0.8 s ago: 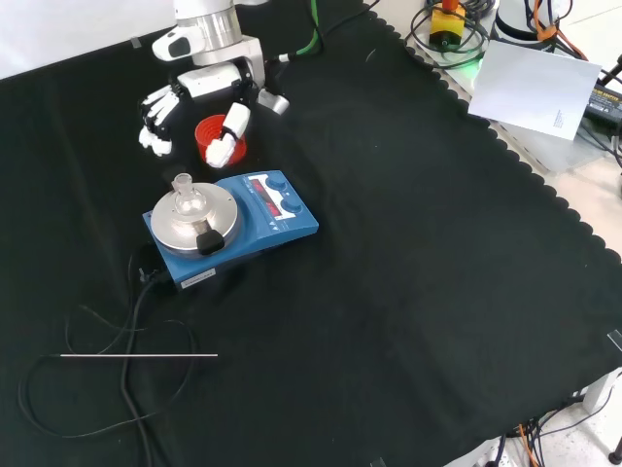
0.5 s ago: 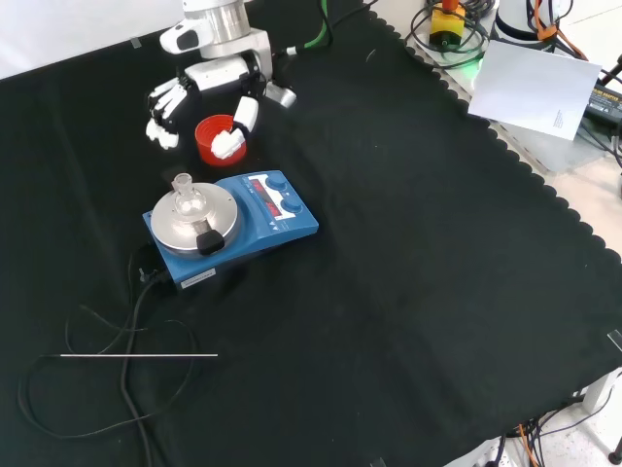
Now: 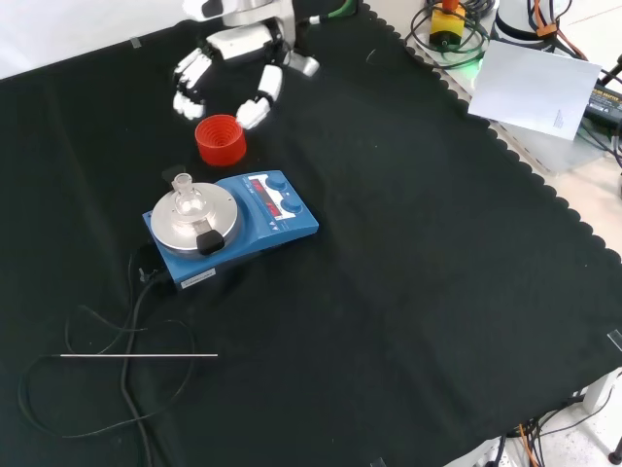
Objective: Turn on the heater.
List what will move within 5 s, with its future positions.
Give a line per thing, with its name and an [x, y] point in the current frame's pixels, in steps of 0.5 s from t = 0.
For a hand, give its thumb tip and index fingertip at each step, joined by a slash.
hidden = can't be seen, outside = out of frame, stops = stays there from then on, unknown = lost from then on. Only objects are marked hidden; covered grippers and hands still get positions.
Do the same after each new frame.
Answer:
white robot hand: [244, 122]/[183, 107] [288, 101]/[228, 92] [317, 106]/[259, 106] [322, 119]/[268, 128] [321, 130]/[275, 151] [321, 141]/[282, 173] [323, 149]/[287, 184] [326, 154]/[291, 191] [328, 158]/[293, 195] stops

